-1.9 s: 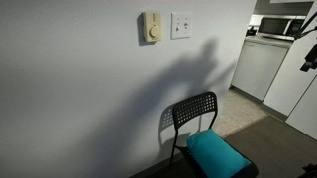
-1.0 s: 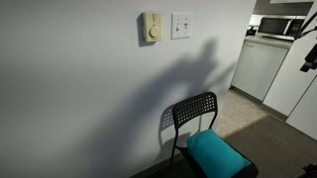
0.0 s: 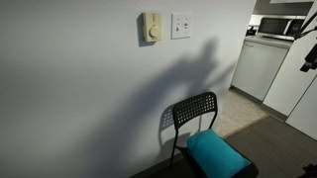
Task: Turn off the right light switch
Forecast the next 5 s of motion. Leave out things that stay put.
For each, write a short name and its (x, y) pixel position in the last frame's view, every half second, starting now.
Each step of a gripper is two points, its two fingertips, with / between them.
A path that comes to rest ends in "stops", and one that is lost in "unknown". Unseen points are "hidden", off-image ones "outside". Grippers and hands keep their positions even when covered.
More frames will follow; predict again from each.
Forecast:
gripper: (313, 69)/(305, 71) (311, 68)/(304, 71) (297, 62)/(293, 67) (277, 49)/(278, 57) (278, 47)/(279, 55) (253, 39)/(260, 50) (244, 38)/(252, 49) (235, 34)/(245, 46) (206, 31)/(217, 43) (196, 24)/(205, 38) (193, 25)/(201, 39)

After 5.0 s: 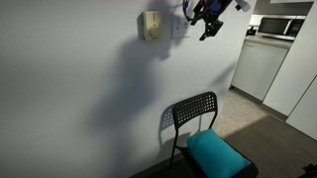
gripper: (193, 25)/(201, 39) (190, 29)/(198, 43) (187, 22)/(194, 37) (184, 25)/(189, 39) (184, 24)/(188, 39) (184, 23)/(189, 38) (185, 23)/(189, 37) (185, 24)/(189, 38) (185, 24)/(189, 38) (185, 24)/(189, 38) (184, 19)/(188, 32)

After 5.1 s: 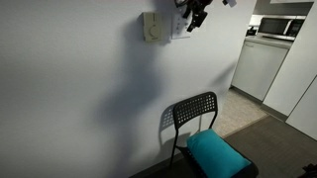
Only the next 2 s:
gripper: (185, 18)/(189, 31) (189, 24)/(193, 36) (188, 27)/(193, 39) (190, 25)/(195, 35) (201, 32)/(211, 39)

